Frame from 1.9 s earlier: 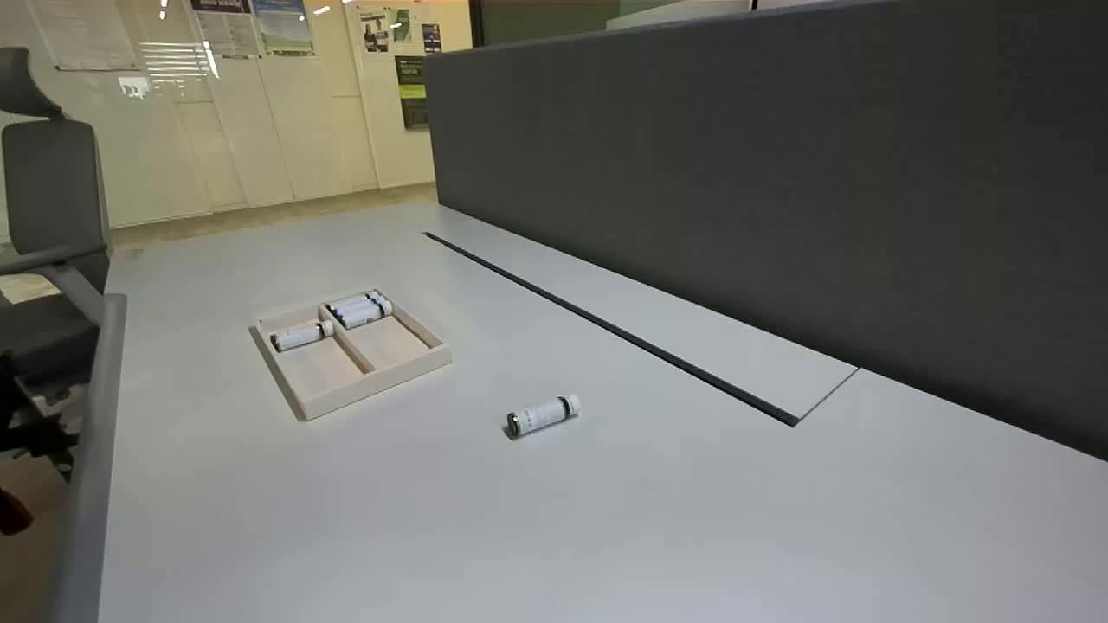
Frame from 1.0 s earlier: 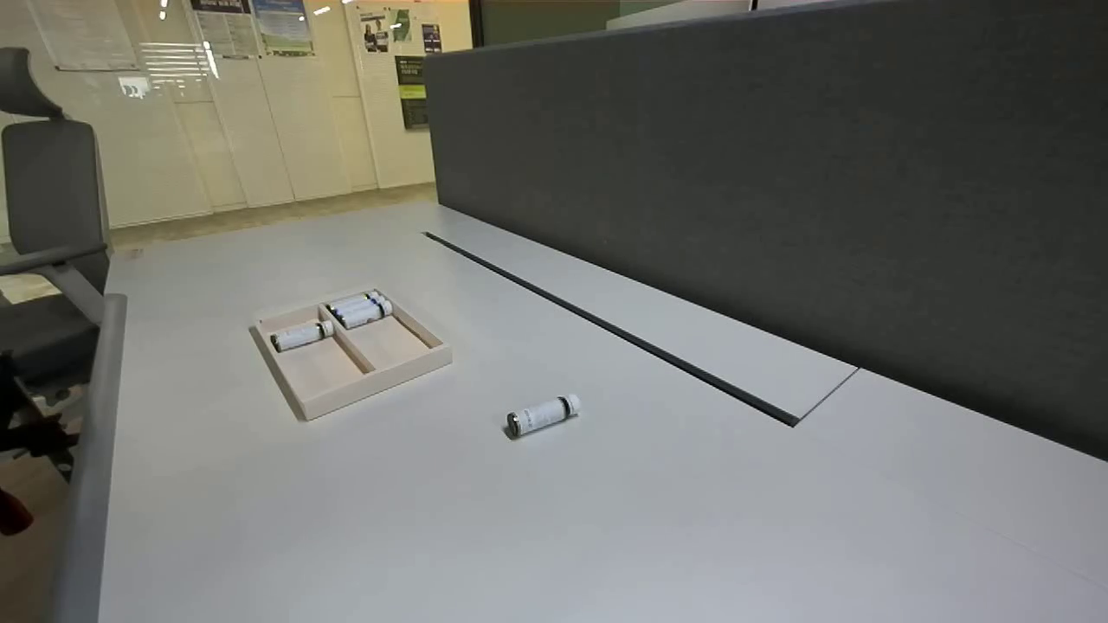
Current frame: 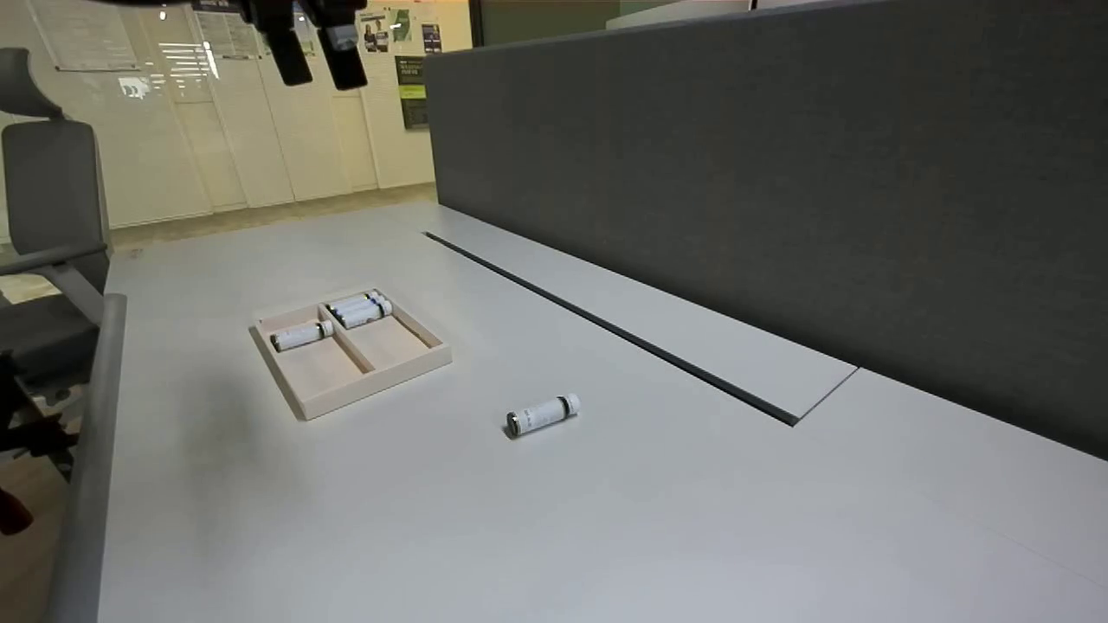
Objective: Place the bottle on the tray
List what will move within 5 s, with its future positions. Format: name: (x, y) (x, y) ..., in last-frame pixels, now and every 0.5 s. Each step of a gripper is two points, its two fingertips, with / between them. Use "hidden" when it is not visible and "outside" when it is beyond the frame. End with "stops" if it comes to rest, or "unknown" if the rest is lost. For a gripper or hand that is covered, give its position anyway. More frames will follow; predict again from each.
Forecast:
small white bottle with dark band: (542, 415) (542, 415) (542, 415) (542, 415) (542, 415) (542, 415) (542, 415) (525, 399) (490, 332) (420, 266) (321, 264)
gripper: (354, 84)/(302, 82) (354, 78)/(303, 77) (511, 138)/(458, 135) (550, 265)/(504, 244) (539, 336)/(498, 301) (534, 371)/(493, 334) (545, 438)/(513, 404) (544, 419)/(532, 406) (510, 344)/(499, 335) (434, 273)/(423, 267) (333, 273)/(322, 266)

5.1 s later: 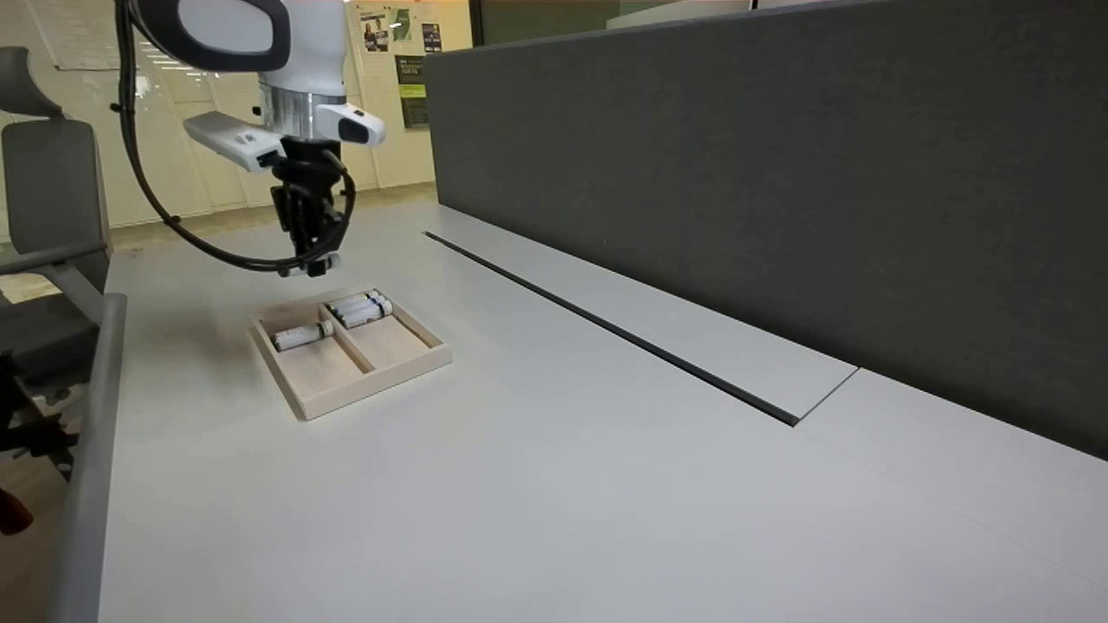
small white bottle with dark band: (308, 265) (266, 278) (262, 292) (269, 304) (281, 309) (289, 319) stops
gripper: (320, 274)/(309, 267) (273, 288)/(262, 280) (268, 303)/(259, 295) (279, 316)/(270, 308) (293, 319)/(285, 310) (302, 325)/(285, 308) (312, 314)/(284, 285) (320, 267)/(303, 250) (311, 309)/(310, 308) (313, 343)/(313, 343) (310, 346)/(310, 346)

